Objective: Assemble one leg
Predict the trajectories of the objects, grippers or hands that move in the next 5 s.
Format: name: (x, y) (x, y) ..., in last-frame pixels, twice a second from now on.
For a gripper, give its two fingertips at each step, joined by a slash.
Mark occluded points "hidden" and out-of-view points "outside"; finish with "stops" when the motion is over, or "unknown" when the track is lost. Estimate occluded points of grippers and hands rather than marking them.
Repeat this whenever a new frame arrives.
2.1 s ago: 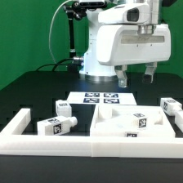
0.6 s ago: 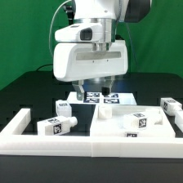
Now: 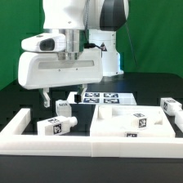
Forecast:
white tagged table leg: (63, 109) (63, 109) (63, 109) (63, 109) (63, 109) (63, 109) (63, 109) (63, 109) hidden hidden (86, 87)
gripper: (50, 106)/(74, 102) (46, 106)/(74, 105) (53, 109)/(81, 106) (60, 110)/(87, 104) (63, 103)/(89, 96) (50, 105)/(78, 102) (51, 107)/(79, 104) (54, 106)/(81, 103) (57, 111)/(78, 107) (63, 109)/(75, 107) (84, 85)/(96, 83)

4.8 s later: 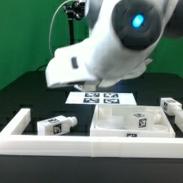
white tagged table leg: (86, 85) (86, 90) (99, 87) (125, 87) (141, 90) (154, 92) (167, 99) (165, 106) (163, 110) stops
gripper: (79, 87)/(91, 85) (83, 87)/(96, 85) (100, 76)/(114, 76) (129, 72)/(144, 71) (136, 75)/(150, 75) (147, 76)/(162, 75) (160, 84)/(175, 83) (158, 91)/(174, 90) (155, 96)/(170, 95) stops

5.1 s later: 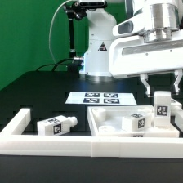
white tagged table leg: (162, 110) (162, 110) (162, 110) (162, 110) (162, 110) (163, 110) (163, 110) (163, 110) (161, 110) (163, 111) (169, 111)
white square tabletop: (131, 124) (135, 124) (134, 123) (132, 122) (132, 122) (132, 122) (132, 122) (132, 122) (131, 122) (133, 123) (138, 123)
white tagged table leg: (138, 121) (141, 122) (139, 121) (136, 120) (136, 120) (136, 120) (136, 120) (136, 120) (136, 120) (137, 121) (142, 121)
gripper: (155, 95)/(170, 94) (157, 96)/(171, 94) (155, 97)/(178, 92) (150, 97)/outside (153, 97)/outside (155, 100)/outside (153, 100)/(181, 95) (145, 103)/(174, 99) (154, 102)/(167, 100) (156, 102)/(171, 102) (167, 102)/(180, 104)

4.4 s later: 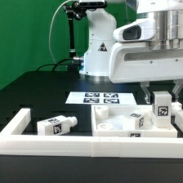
white tagged table leg: (162, 111) (168, 111) (174, 112) (177, 112) (177, 112) (178, 112) (179, 113) stops
white square tabletop: (132, 122) (137, 123) (141, 124) (144, 124) (144, 124) (145, 124) (145, 124) (149, 124) stops
white tagged table leg: (136, 121) (141, 121) (145, 122) (148, 122) (148, 122) (149, 123) (150, 123) (153, 122) stops
gripper: (154, 102)/(169, 101) (163, 102)/(177, 103) (168, 101)/outside (161, 102)/outside (163, 103)/outside (169, 103)/outside (171, 103)/outside (177, 102)/outside (178, 102)/outside (165, 101)/outside (164, 104)/outside

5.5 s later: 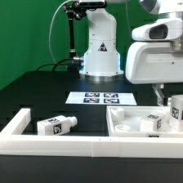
gripper: (165, 104)/outside (171, 104)/outside (177, 104)/outside (175, 103)/outside (165, 104)/outside (164, 106)/outside (164, 107)/outside (172, 106)/outside (176, 105)/outside (179, 105)/outside (168, 103)/outside

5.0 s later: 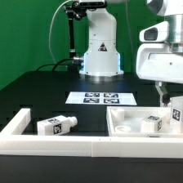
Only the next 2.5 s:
white tagged table leg: (181, 115) (181, 115) (181, 115) (180, 115) (169, 115) (164, 114)
white square tabletop: (150, 124) (150, 124) (149, 124) (149, 124) (140, 122) (137, 122)
white tagged table leg: (154, 123) (154, 123) (154, 123) (153, 123) (146, 122) (144, 121)
gripper: (168, 103)/outside (167, 104)/outside (166, 105)/outside (174, 105)/outside (164, 104)/(180, 106) (156, 102)/(173, 106)

